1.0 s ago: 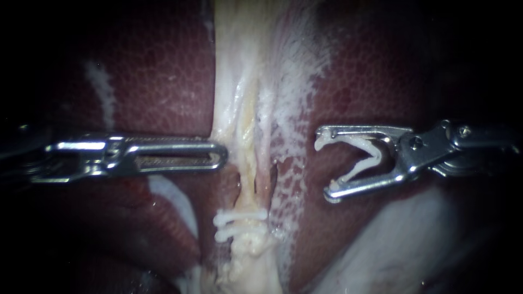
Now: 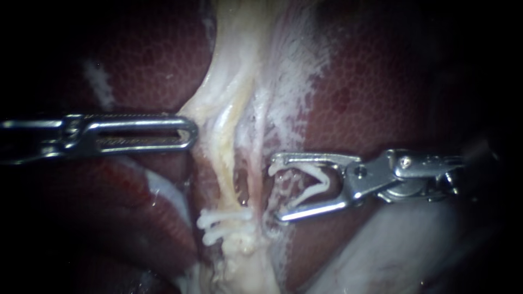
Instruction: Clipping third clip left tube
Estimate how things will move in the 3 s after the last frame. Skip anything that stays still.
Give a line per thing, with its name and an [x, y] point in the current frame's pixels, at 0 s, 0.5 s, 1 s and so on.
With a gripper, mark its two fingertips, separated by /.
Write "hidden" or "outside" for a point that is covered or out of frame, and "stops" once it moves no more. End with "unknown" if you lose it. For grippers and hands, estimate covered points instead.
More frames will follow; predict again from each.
white surgical clip: [300, 182] [262, 194] [244, 208] [234, 197] [224, 180] [222, 173] [220, 168]
left gripper: [197, 134]/[193, 127] [194, 139]/[190, 132] [194, 140]/[190, 133] [197, 141]/[193, 135] [201, 143]/[197, 136] stops
right gripper: [270, 158]/[277, 217] [238, 170]/[235, 228] [214, 183]/[221, 243] [203, 173]/[210, 231] [195, 156]/[198, 212] [194, 161]/[194, 193] [193, 165]/[191, 178]

